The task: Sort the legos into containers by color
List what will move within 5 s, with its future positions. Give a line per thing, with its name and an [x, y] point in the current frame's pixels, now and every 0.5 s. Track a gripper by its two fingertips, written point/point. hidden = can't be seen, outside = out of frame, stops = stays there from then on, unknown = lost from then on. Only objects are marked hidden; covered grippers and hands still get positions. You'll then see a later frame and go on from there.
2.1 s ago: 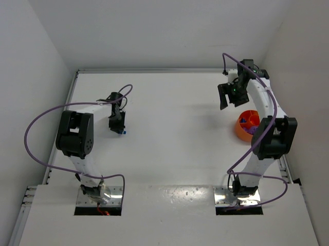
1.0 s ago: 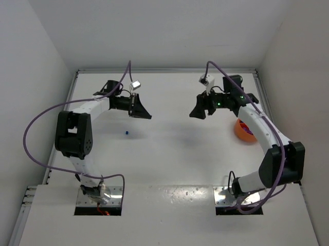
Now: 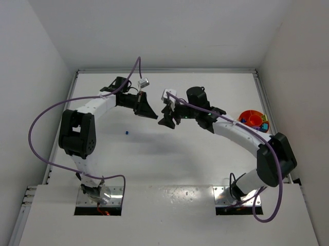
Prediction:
small blue lego brick: [157, 117] [157, 117] [157, 117] [158, 118] [158, 118] [157, 118] [157, 118] [165, 122] hidden hidden hidden
robot's left gripper: [158, 117]/[158, 117] [158, 117]/[158, 117] [158, 118]/[158, 117] [158, 118]/[158, 118] [158, 118]/[158, 118] [158, 119]/[158, 118] [156, 120]/[157, 117] [147, 115]/[149, 112] [139, 113]/[147, 113] [142, 110]/[150, 110] [144, 107]/[152, 106]
robot's right gripper: [158, 122]/[161, 112] [155, 122]/[157, 114] [156, 120]/[158, 113] [156, 120]/[158, 113] [156, 120]/[158, 114] [156, 120]/[157, 117] [156, 119]/[156, 117] [160, 122]/[161, 119] [189, 120]/[190, 118] [218, 122]/[220, 121] [239, 121]/[241, 121]

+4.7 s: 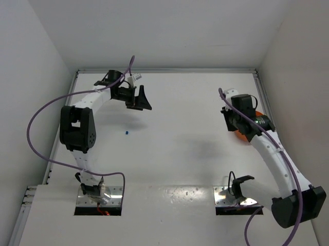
small blue lego brick: [127, 133] [127, 133] [127, 133] [127, 133] [127, 133] [127, 133] [127, 133] [127, 133] [127, 133] hidden [158, 114]
robot's left gripper: [144, 109]/[152, 109] [144, 107]/[152, 106] [143, 107]/[152, 106] [141, 108]/[151, 106] [137, 107]/[148, 105] [123, 119]/[130, 121] [122, 131]/[128, 133] [124, 130]/[130, 130] [126, 133]/[129, 134] [141, 128]/[142, 128] [158, 114]/[158, 114]
robot's right gripper: [228, 123]/[231, 122] [241, 115]/[244, 115] [245, 118]/[247, 118] [244, 118]/[247, 119] [242, 114]/[249, 116] [224, 111]/[237, 113] [221, 111]/[233, 111] [220, 111]/[233, 111] [220, 111]/[232, 111] [207, 118]/[218, 116] [183, 115]/[188, 106]

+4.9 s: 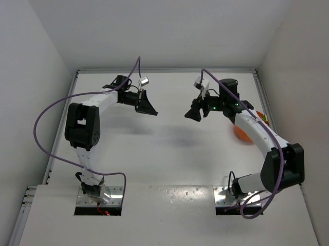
small blue lego brick: [157, 114] [161, 116] [162, 116] [163, 116] [164, 116] [165, 116] hidden hidden [243, 118] stops
robot's left gripper: [157, 114]/[157, 114] [161, 116]/[161, 116] [162, 116]/[162, 116] [163, 116]/[163, 116] [163, 117]/[163, 117] [158, 114]/[160, 112] [136, 84]/[149, 90] [136, 92]/[149, 94] [138, 94]/[150, 95] stops
robot's right gripper: [185, 115]/[190, 106] [168, 122]/[170, 111] [162, 122]/[164, 113] [161, 119]/[163, 112] [160, 118]/[161, 115] [168, 118]/[169, 115] [205, 121]/[207, 119] [232, 124]/[235, 123] [242, 116]/[245, 115] [244, 119]/[248, 118] [236, 104]/[246, 101]

